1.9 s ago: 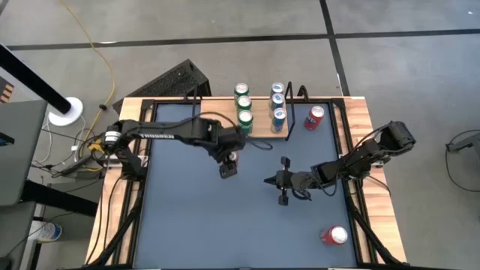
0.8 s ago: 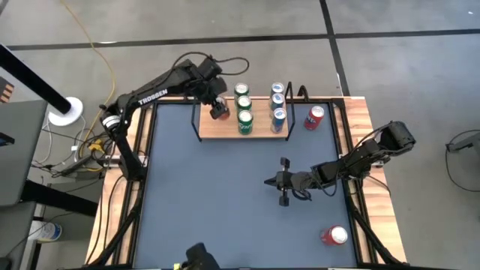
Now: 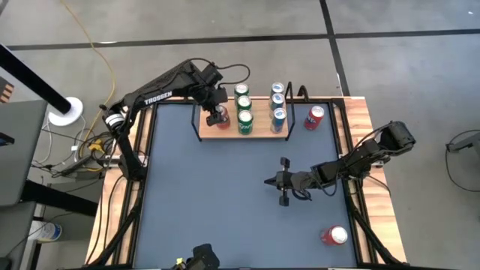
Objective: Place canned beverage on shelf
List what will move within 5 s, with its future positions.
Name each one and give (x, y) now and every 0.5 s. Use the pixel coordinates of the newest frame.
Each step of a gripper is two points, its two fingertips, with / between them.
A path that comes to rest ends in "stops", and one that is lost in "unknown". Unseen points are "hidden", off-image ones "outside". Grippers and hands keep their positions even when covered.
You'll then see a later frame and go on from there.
red soda can: (221, 117) (221, 117) (219, 117) (219, 117) (219, 117) (219, 117) (219, 117) (219, 117) (219, 114) (218, 111) (218, 107)
robot's left gripper: (221, 109)/(223, 120) (220, 109)/(222, 120) (217, 109)/(221, 121) (212, 99)/(216, 113) (223, 109)/(224, 122) (219, 126)/(219, 126) (219, 122)/(219, 122) (220, 122)/(220, 122) (219, 118)/(219, 118) (219, 113)/(219, 113) (218, 108)/(218, 108)

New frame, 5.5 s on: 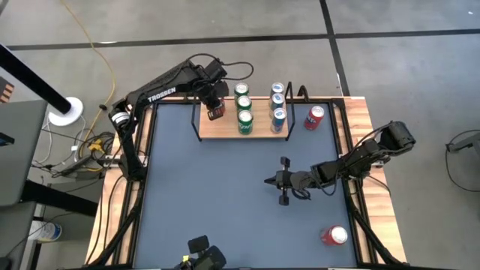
robot's left gripper: (218, 105)/(218, 105) (218, 108)/(218, 108) (217, 106)/(217, 106) (214, 116)/(214, 116) (212, 161)/(212, 161) (208, 168)/(208, 168) (208, 167)/(208, 167) (190, 153)/(190, 153) (182, 152)/(182, 152) stops
robot's right gripper: (265, 181)/(265, 181) (265, 181)/(265, 181) (265, 181)/(265, 181) (264, 183)/(264, 183) (283, 173)/(283, 173) (315, 141)/(315, 141) (329, 118)/(329, 118) (319, 110)/(326, 106) (313, 114)/(323, 108) stops

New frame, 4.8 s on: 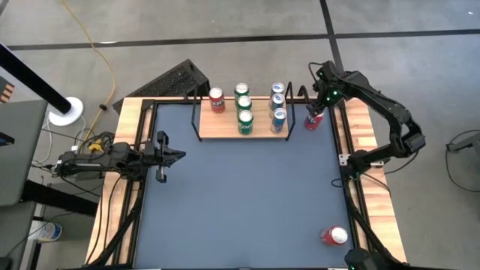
red soda can: (314, 118) (314, 118) (314, 118) (314, 118) (314, 118) (314, 118) (314, 118) (314, 118) (315, 118) (295, 112) (269, 104)
robot's right gripper: (314, 110)/(324, 104) (312, 112)/(322, 106) (312, 115)/(321, 110) (312, 113)/(321, 107) (311, 110)/(321, 103) (309, 109)/(321, 101) (310, 116)/(323, 109) (309, 118)/(321, 111) (310, 117)/(320, 112) (316, 100)/(327, 93) (279, 88)/(288, 77)

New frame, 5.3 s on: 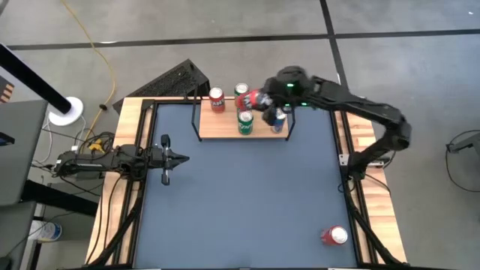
red soda can: (253, 100) (225, 110) (220, 114) (222, 118) (223, 121) stops
robot's right gripper: (253, 105)/(258, 92) (225, 113)/(226, 100) (222, 121)/(222, 110) (224, 122)/(224, 111) (225, 123)/(225, 112) (224, 127)/(224, 111) (221, 118)/(222, 101) (233, 146)/(231, 129) (265, 203)/(267, 183) (306, 221)/(316, 205) (328, 230)/(341, 217)

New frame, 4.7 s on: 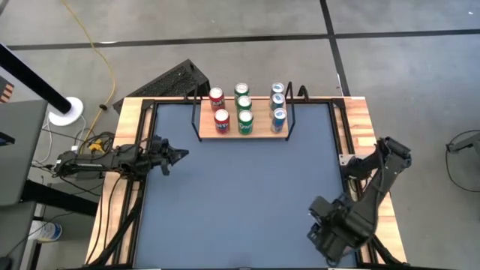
robot's left gripper: (188, 152)/(188, 152) (188, 151)/(188, 153) (188, 150)/(189, 156) (190, 158)/(188, 165) (191, 153)/(192, 161) (214, 140)/(215, 145) (233, 136)/(233, 136) (234, 130)/(234, 130) (233, 122)/(233, 122) (229, 117)/(229, 117) (225, 113)/(225, 113)
robot's right gripper: (318, 224)/(330, 210) (332, 231)/(347, 219) (332, 236)/(346, 226) (332, 245)/(346, 235) (333, 245)/(345, 236) (330, 243)/(342, 234) stops

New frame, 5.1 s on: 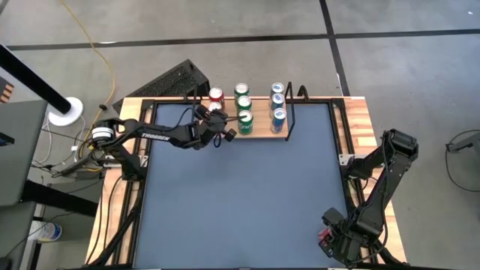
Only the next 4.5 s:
red soda can: (331, 235) (331, 235) (331, 235) (331, 235) (331, 235) (331, 235) (331, 235) (331, 235) (318, 231) (302, 224)
robot's left gripper: (225, 112)/(225, 112) (229, 113)/(229, 113) (223, 131)/(223, 131) (219, 126)/(219, 126) (220, 124)/(220, 124) (220, 120)/(220, 120) (220, 117)/(220, 117) (221, 120)/(221, 120) (220, 126)/(220, 126) (205, 158)/(205, 158)
robot's right gripper: (328, 242)/(339, 233) (328, 242)/(339, 233) (328, 242)/(339, 233) (328, 242)/(339, 233) (328, 242)/(339, 233) (328, 242)/(339, 233) (328, 242)/(339, 233) (328, 242)/(339, 233) (328, 241)/(339, 231) (304, 230)/(312, 217)

